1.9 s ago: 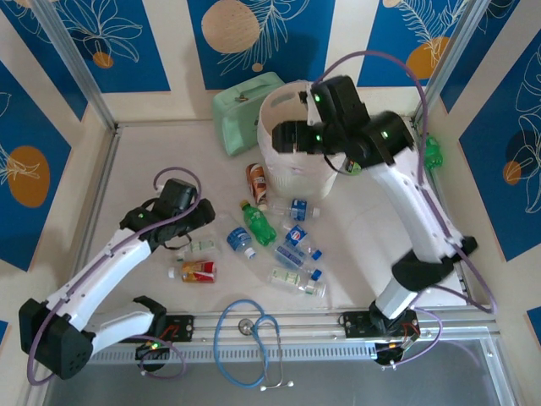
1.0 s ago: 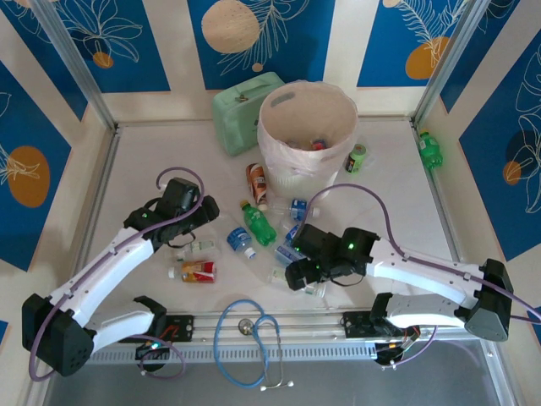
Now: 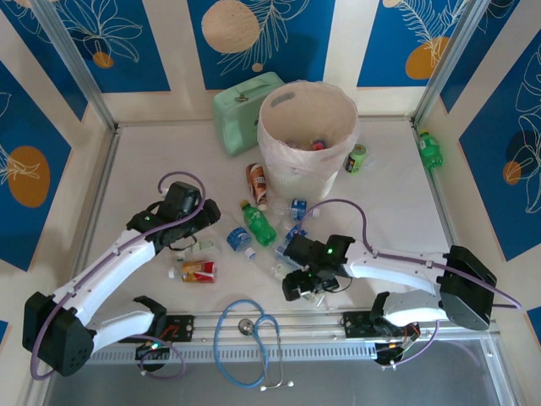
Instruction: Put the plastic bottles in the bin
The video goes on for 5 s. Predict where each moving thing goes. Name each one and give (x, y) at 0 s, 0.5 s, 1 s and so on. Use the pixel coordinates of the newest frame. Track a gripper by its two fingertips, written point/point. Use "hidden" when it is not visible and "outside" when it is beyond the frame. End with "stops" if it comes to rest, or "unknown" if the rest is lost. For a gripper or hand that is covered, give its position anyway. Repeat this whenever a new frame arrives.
clear bottle with pale label: (298, 284) (293, 287) (289, 289) (286, 290) (280, 264) (269, 199) (308, 101) (305, 107) (295, 145) hidden (294, 146)
robot's left gripper: (190, 223)/(213, 212) (190, 223)/(213, 212) (189, 225)/(211, 214) (188, 229)/(210, 217) (185, 229)/(207, 216) (183, 229)/(205, 216) (184, 225)/(205, 211) (183, 227)/(204, 214) (178, 231)/(201, 217) (165, 245)/(188, 227) (170, 266)/(188, 244)
robot's right gripper: (293, 294)/(319, 286) (286, 296)/(307, 287) (276, 291)/(297, 280) (275, 290)/(291, 280) (271, 282)/(286, 271) (258, 201)/(276, 194) (299, 100)/(318, 103) (297, 103)/(313, 108) (292, 99)/(317, 105) (273, 148)/(300, 143) (273, 218)/(298, 209)

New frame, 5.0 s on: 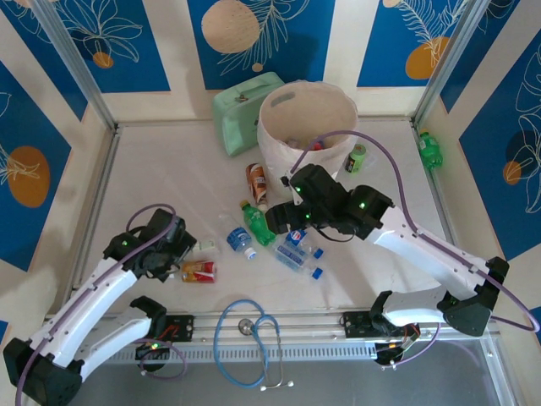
bottle with red and gold label: (194, 271) (194, 271) (196, 273) (197, 274) (199, 270) (221, 222) (242, 203) (261, 193) (261, 192) (264, 185) (312, 113)
robot's left gripper: (170, 266)/(188, 244) (177, 279)/(195, 258) (184, 280)/(201, 259) (186, 282)/(202, 263) (188, 277)/(201, 263) (210, 225)/(225, 213) (245, 193)/(258, 185) (255, 187)/(267, 179) (256, 190)/(270, 181) (216, 161)/(238, 145) (185, 175)/(216, 169)
robot's right gripper: (273, 218)/(298, 209) (268, 222)/(293, 214) (266, 223)/(292, 215) (266, 223)/(292, 215) (267, 222)/(291, 215) (259, 219)/(281, 214) (259, 203)/(280, 204) (254, 209)/(276, 208) (256, 209)/(272, 207) (257, 206)/(272, 204) (300, 125)/(316, 128)

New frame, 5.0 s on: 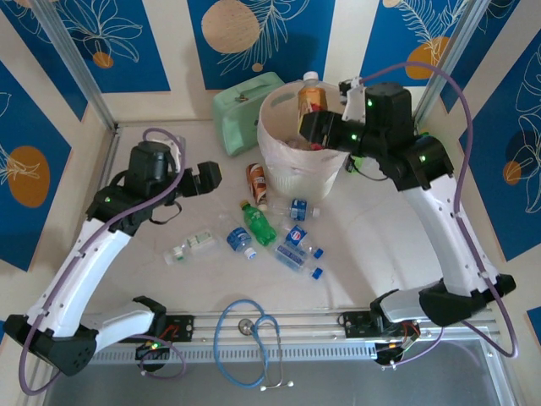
bottle with red and gold label: (312, 113) (306, 113) (289, 134) (287, 138) stops
clear bottle with white and green label: (193, 245) (193, 245) (193, 245) (193, 245) (193, 245) (193, 245) (194, 245) (199, 239) (203, 218) (207, 197) (221, 185)
robot's left gripper: (185, 176)/(216, 171) (178, 213)/(210, 207) (172, 228)/(202, 214) (176, 254)/(200, 232) (185, 262)/(202, 235) (184, 261)/(197, 232) (190, 258)/(199, 235) (188, 247)/(197, 230) (189, 238)/(198, 225) (196, 193)/(206, 182) (216, 184)/(224, 172)
robot's right gripper: (301, 124)/(317, 127) (299, 117)/(315, 122) (292, 113)/(315, 120) (279, 158)/(306, 157) (272, 176)/(299, 174) (267, 180)/(295, 178) (267, 187)/(294, 185) (273, 192)/(299, 191) (274, 193)/(299, 192) (252, 211)/(277, 205) (229, 205)/(257, 201)

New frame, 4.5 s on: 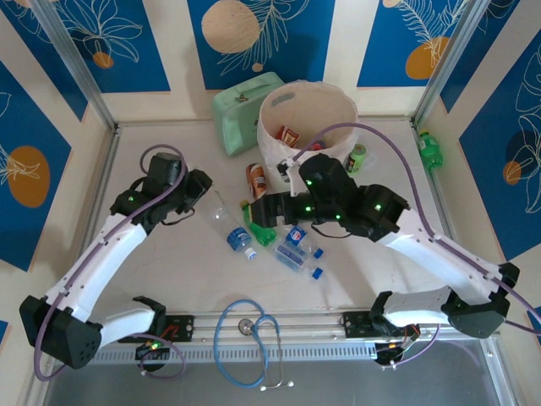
bottle with red and gold label: (287, 138) (287, 138) (287, 138) (287, 138) hidden (287, 138) (291, 140) (297, 145) hidden (298, 145) (298, 145)
clear bottle with white and green label: (207, 197) (221, 185) (232, 175) (236, 170) (252, 141) (288, 111) (296, 114) (286, 138) stops
robot's left gripper: (196, 194)/(206, 182) (216, 184)/(224, 172) (224, 180)/(231, 168) (221, 183)/(233, 159) (197, 163)/(214, 142) (205, 187)/(223, 170) (206, 199)/(228, 186) (206, 206)/(229, 194) (212, 223)/(235, 211) (213, 232)/(236, 220) (216, 236)/(234, 226)
robot's right gripper: (253, 211)/(278, 205) (229, 205)/(257, 201) (226, 197)/(248, 195) (228, 197)/(244, 196) (253, 156)/(270, 156) (291, 116)/(309, 119) (292, 116)/(312, 120) (288, 115)/(313, 119) (282, 181)/(307, 176) (275, 223)/(300, 219) (270, 224)/(294, 221)

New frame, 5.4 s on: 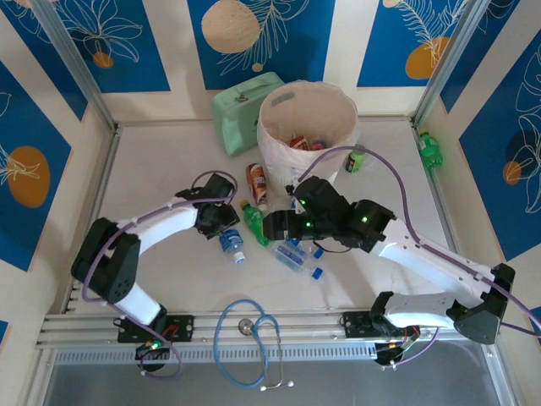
blue-label bottle with white cap: (229, 237) (237, 209) (242, 205) (245, 201) (260, 172) (297, 119) (320, 116) (318, 147) stops
robot's left gripper: (218, 231)/(233, 222) (226, 201)/(240, 189) (233, 199)/(245, 186) (237, 194)/(248, 180) (220, 184)/(241, 163) (207, 175)/(232, 161) (210, 185)/(234, 174) (210, 188)/(235, 176) (211, 199)/(234, 186) (210, 205)/(232, 191) (212, 206)/(233, 193)
robot's right gripper: (267, 227)/(290, 225) (257, 230)/(277, 229) (250, 229)/(264, 227) (250, 230)/(258, 229) (254, 218)/(262, 217) (305, 134)/(312, 136) (321, 129)/(333, 132) (320, 130)/(343, 134) (293, 237)/(319, 229) (296, 265)/(321, 258) (291, 267)/(317, 261)

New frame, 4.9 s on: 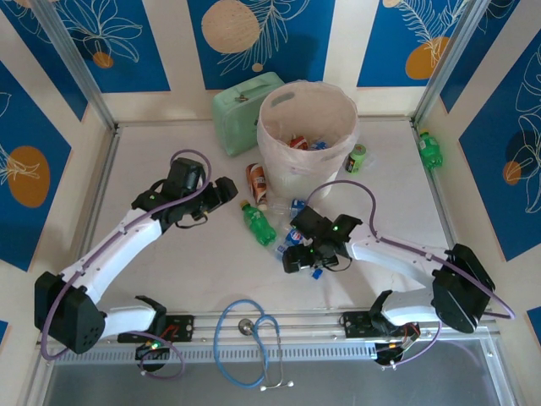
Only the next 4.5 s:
clear bottle with blue cap: (294, 258) (289, 258) (285, 260) (282, 261) (292, 218) (310, 146) (320, 91) (323, 110) (305, 140) (305, 135)
robot's left gripper: (212, 204)/(233, 191) (212, 207)/(233, 194) (213, 208)/(233, 194) (212, 208)/(233, 194) (212, 210)/(233, 197) (213, 209)/(233, 195) (214, 210)/(234, 196) (216, 213)/(236, 199) (219, 217)/(240, 203) (227, 220)/(248, 206)
robot's right gripper: (292, 266)/(318, 261) (283, 267)/(308, 259) (273, 264)/(296, 253) (279, 264)/(293, 258) (273, 251)/(286, 244) (294, 157)/(310, 155) (313, 91)/(329, 93) (318, 107)/(333, 109) (316, 112)/(343, 114) (300, 154)/(327, 150)

